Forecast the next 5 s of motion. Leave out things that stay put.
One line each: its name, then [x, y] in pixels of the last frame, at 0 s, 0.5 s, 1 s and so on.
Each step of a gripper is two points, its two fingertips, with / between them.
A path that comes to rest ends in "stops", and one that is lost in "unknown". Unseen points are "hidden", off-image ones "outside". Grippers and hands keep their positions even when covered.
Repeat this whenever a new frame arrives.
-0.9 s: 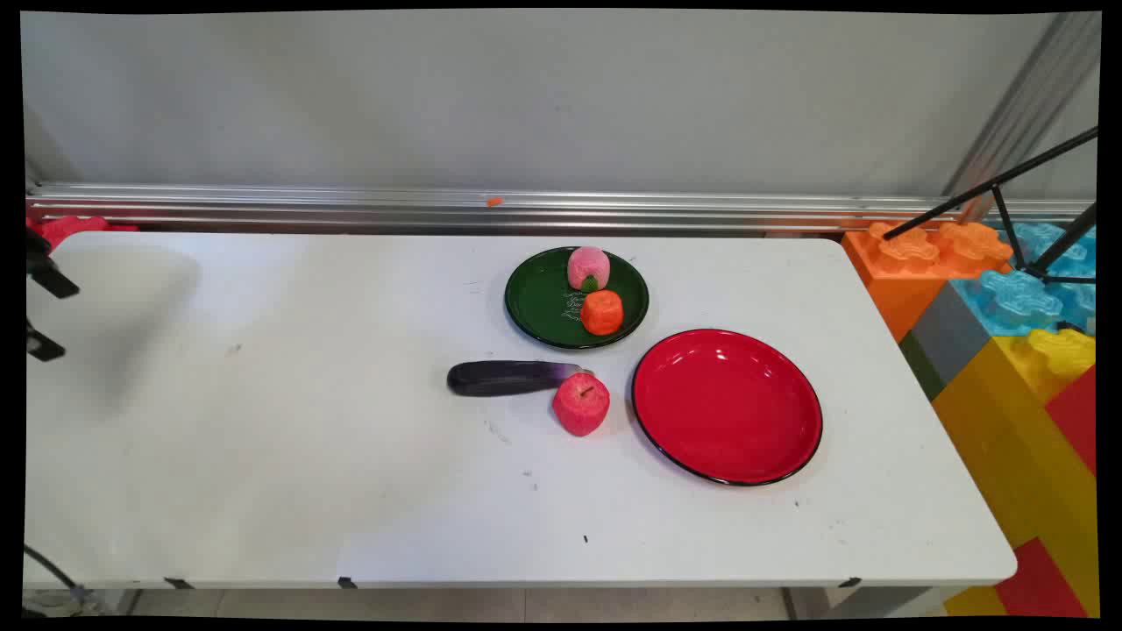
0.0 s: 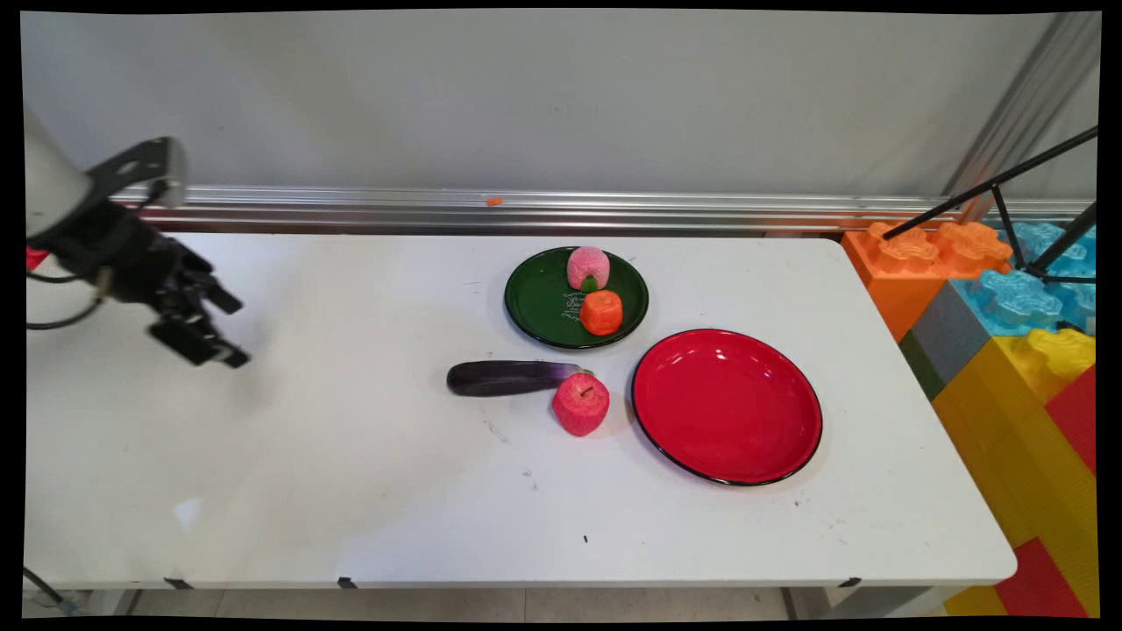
black two-finger gripper: [242, 361]/[237, 307] [366, 330]/[350, 282] [478, 303]/[454, 261] [514, 303]/[495, 258] [550, 305]/[536, 258] [571, 314]/[562, 271] [585, 323]/[577, 279] [595, 325]/[586, 282] [605, 326]/[594, 284] [609, 325]/[599, 287] [611, 320]/[603, 294]

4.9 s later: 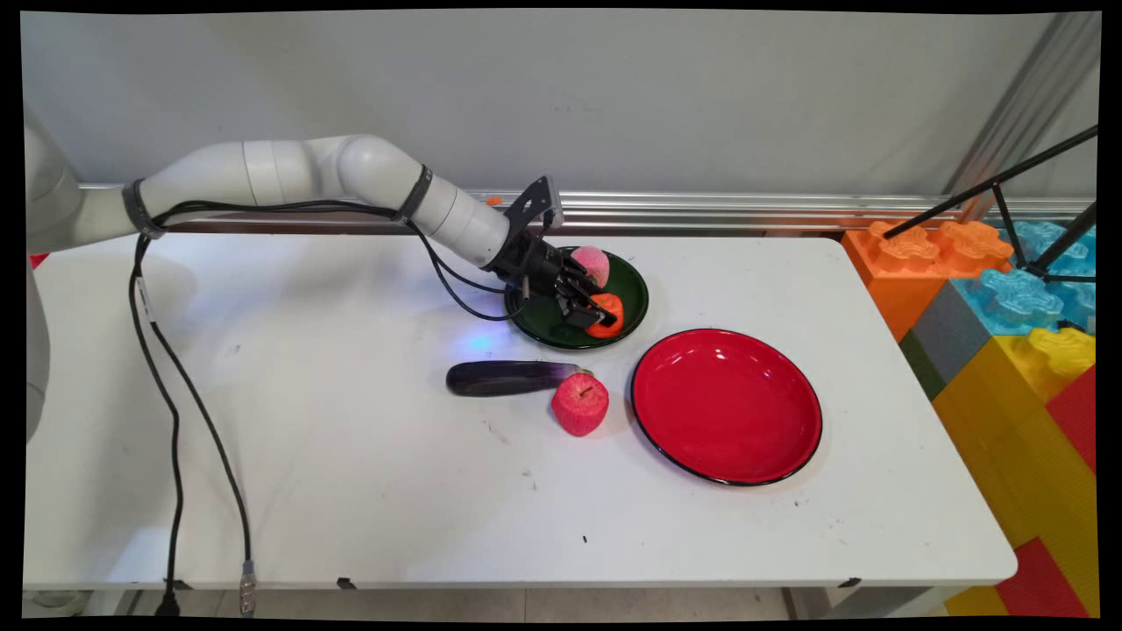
orange tangerine: [603, 315] [601, 314] [606, 288] [611, 261] [610, 270] [578, 341] [516, 409] [479, 441] [473, 452] [478, 456] [481, 461]
black two-finger gripper: [612, 321]/[603, 294] [610, 319]/[601, 293] [616, 292]/[607, 266] [623, 264]/[613, 238] [623, 271]/[614, 243] [587, 345]/[590, 312] [517, 419]/[537, 381] [478, 454]/[504, 416] [472, 467]/[496, 428] [476, 472]/[500, 433] [480, 475]/[501, 437]

